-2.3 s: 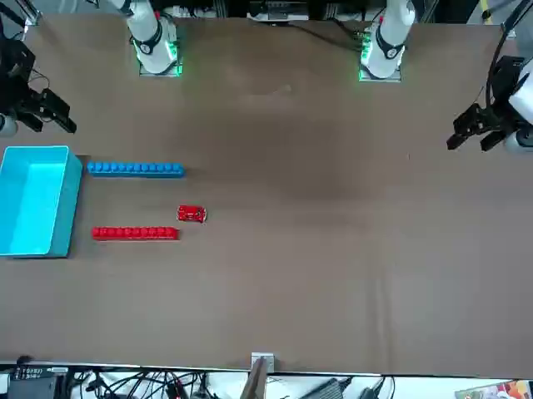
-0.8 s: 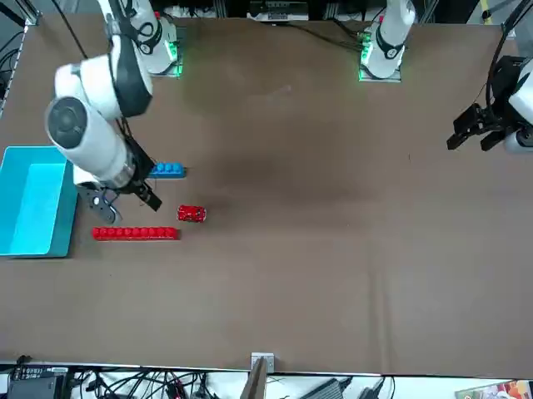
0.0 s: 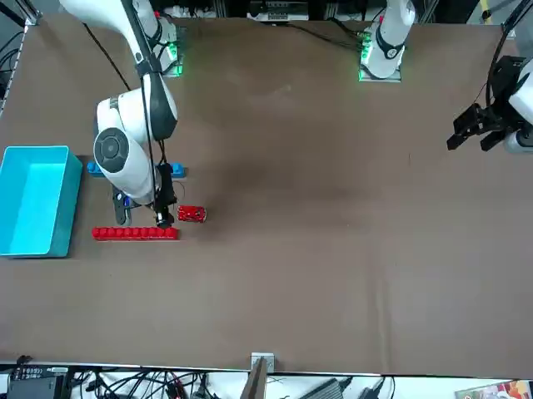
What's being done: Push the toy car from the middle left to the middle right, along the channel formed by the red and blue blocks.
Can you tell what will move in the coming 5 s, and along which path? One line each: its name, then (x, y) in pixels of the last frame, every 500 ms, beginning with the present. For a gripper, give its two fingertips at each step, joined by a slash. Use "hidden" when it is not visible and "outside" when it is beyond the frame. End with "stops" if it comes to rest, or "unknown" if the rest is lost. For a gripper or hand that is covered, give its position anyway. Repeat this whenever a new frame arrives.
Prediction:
red toy car: (192, 214) (192, 214) (192, 214) (192, 214) (192, 214) (192, 214) (194, 214) (196, 214) (199, 215) (205, 215) (212, 215)
left gripper: (166, 227)/(163, 216) (167, 232)/(167, 222) (172, 232)/(173, 222) (175, 228)/(176, 215) (176, 227)/(177, 214) (177, 227)/(178, 214) (179, 226)/(180, 213) (181, 225)/(182, 213) (184, 224)/(185, 213) (190, 224)/(191, 213) (197, 224)/(198, 213)

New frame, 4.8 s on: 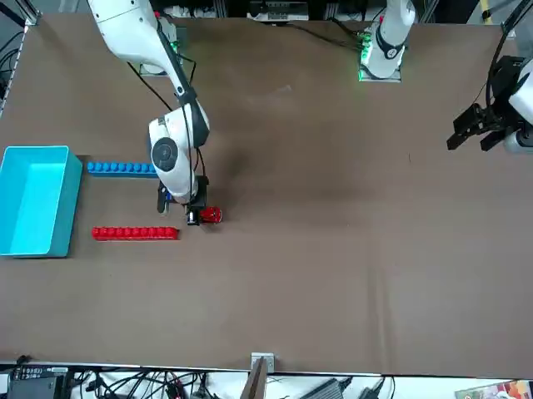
red toy car: (208, 215) (215, 215) (222, 215) (227, 215) (221, 216) (170, 217) (99, 218) (90, 218) stops
left gripper: (193, 224)/(194, 213) (201, 224)/(201, 213) (208, 224)/(208, 213) (214, 224)/(214, 213) (220, 230)/(220, 210) (220, 232)/(220, 207) (218, 230)/(217, 204) (207, 224)/(197, 200) (190, 208)/(171, 190) (151, 196)/(124, 183) (109, 175)/(78, 173)

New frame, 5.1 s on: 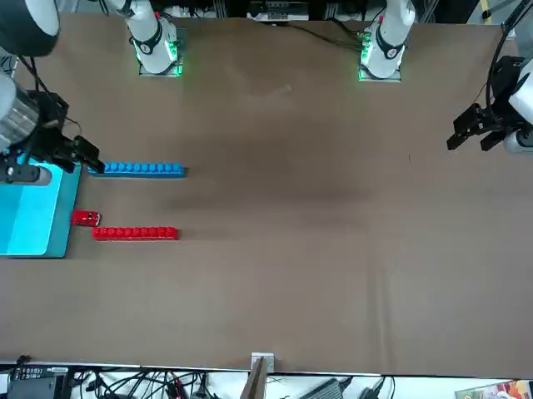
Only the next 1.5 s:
left gripper: (102, 171)/(71, 171) (88, 162)/(56, 162) (79, 134)/(45, 135) (78, 126)/(43, 128)

